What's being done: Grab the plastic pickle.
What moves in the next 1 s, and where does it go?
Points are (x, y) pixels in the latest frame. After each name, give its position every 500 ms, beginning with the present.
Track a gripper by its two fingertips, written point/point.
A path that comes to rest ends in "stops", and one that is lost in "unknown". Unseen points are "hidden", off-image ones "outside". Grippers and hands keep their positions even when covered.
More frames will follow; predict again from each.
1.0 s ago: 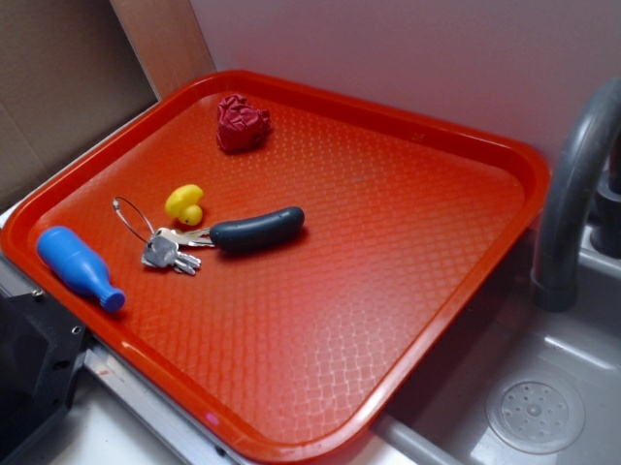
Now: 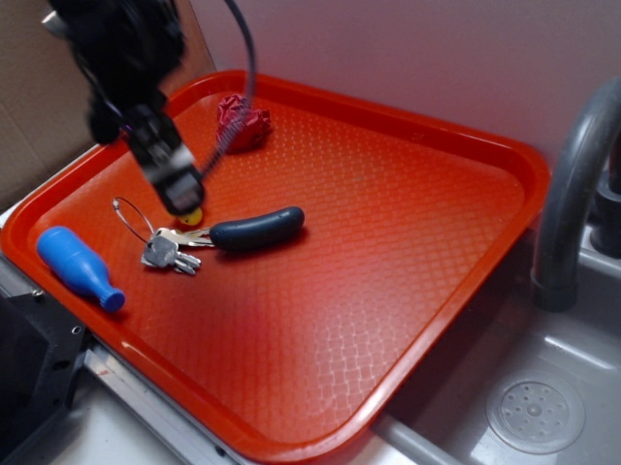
dark green plastic pickle: (257, 231) (257, 231) (237, 217)
robot's right gripper: (174, 144)/(202, 188) (255, 200)/(275, 253) (245, 211)/(261, 245)

